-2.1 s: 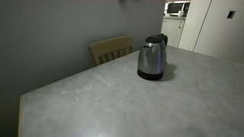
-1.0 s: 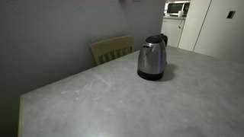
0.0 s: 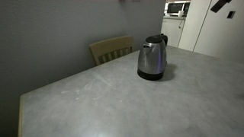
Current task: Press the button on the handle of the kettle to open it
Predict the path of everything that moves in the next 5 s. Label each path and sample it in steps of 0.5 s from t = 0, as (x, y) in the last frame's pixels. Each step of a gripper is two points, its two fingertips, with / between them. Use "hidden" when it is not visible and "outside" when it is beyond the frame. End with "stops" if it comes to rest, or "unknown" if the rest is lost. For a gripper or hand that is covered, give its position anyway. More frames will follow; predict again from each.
gripper: (214, 9)/outside (214, 6)/outside (209, 9)/outside (193, 19)/(190, 10) (191, 8)/(183, 3) (191, 9)/(183, 4) (202, 1)/outside (185, 0)/outside (167, 14)/(167, 14) (163, 23)/(163, 23) (162, 27)/(162, 27)

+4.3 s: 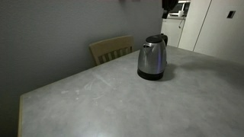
gripper: (164, 19)/(164, 19) (162, 26)/(162, 26) (163, 27)/(163, 27) (164, 26)/(164, 26) (161, 31)/(161, 31) (162, 32)/(161, 32) (165, 30)/(165, 30) (164, 34)/(164, 34) (161, 33)/(161, 33) stops

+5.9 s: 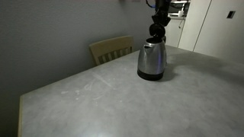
gripper: (161, 35)/(161, 35) (160, 34)/(160, 34) (160, 28)/(160, 28) (161, 25)/(161, 25) (163, 25)/(159, 24) (165, 23)/(157, 22) stops

